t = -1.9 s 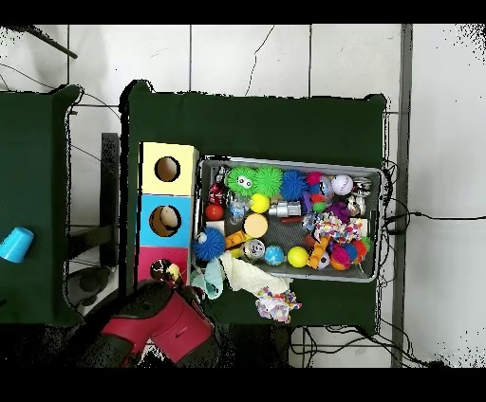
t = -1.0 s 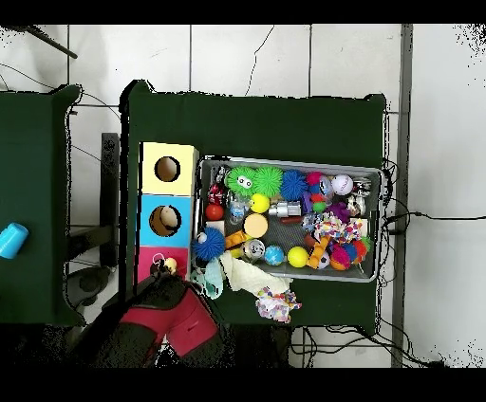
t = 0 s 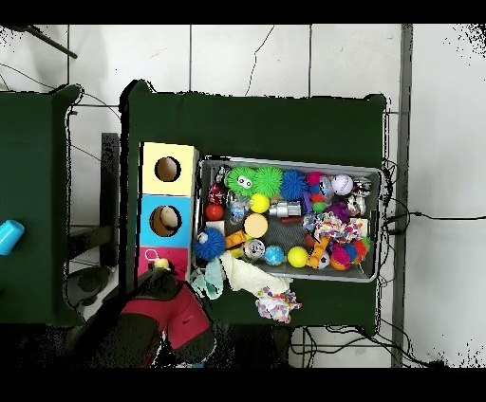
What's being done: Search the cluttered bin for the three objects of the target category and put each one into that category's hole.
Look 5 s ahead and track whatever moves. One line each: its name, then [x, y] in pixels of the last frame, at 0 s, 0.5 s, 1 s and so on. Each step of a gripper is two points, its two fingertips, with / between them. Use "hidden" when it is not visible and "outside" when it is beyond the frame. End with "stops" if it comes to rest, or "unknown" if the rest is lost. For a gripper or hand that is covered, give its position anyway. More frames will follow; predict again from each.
gripper: [158, 265]/[170, 269] [157, 264]/[170, 269] [156, 269]/[171, 272] [150, 293]/[166, 294] [155, 316]/[171, 317] [170, 314]/[187, 316] [186, 315]/[186, 315] [186, 313]/[186, 313] [180, 308]/[180, 308] stops

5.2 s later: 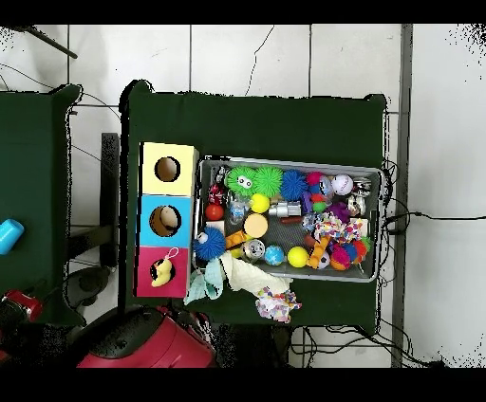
gripper: [178, 300]/[178, 300] [180, 286]/[180, 286] [182, 281]/[182, 281] [176, 277]/[176, 277] [166, 274]/[166, 274] [165, 268]/[165, 268] [167, 262]/[167, 262] [168, 262]/[168, 262] [172, 258]/[172, 258] stops

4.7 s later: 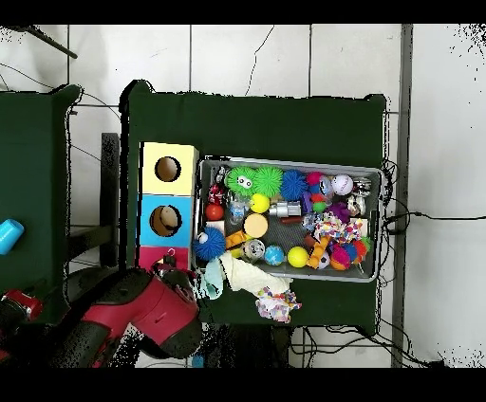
gripper: [173, 256]/[173, 256] [173, 256]/[173, 256] [173, 256]/[173, 256] [169, 263]/[169, 263] [166, 280]/[166, 280] [173, 286]/[173, 286] [166, 282]/[166, 282] [160, 277]/[160, 277] [160, 271]/[160, 271] [162, 264]/[162, 264] [161, 262]/[161, 262]

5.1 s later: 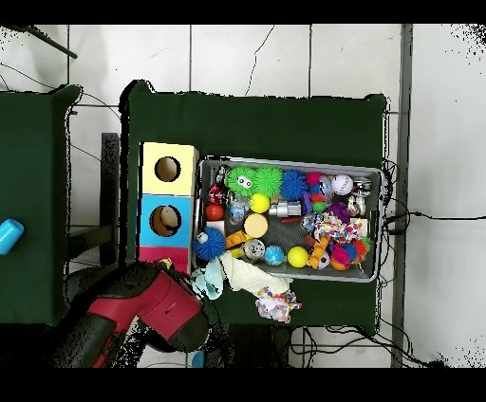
gripper: [163, 261]/[163, 261] [164, 259]/[164, 259] [164, 259]/[164, 259] [166, 271]/[166, 271] [173, 295]/[173, 295] [208, 278]/[208, 278] [247, 260]/[247, 260] [273, 260]/[273, 260] [312, 256]/[312, 256] [345, 257]/[345, 257] [340, 252]/[340, 252]

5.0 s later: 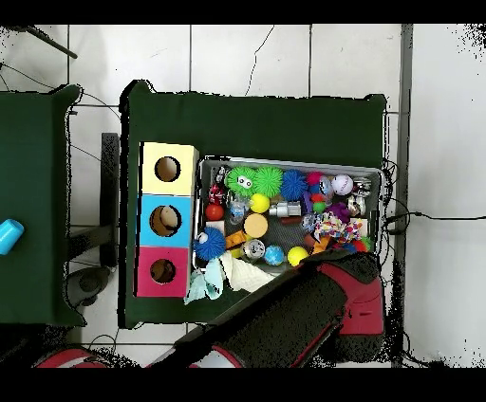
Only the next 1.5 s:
gripper: [338, 250]/[338, 250] [334, 244]/[335, 244] [328, 241]/[343, 244] [330, 228]/[345, 231]

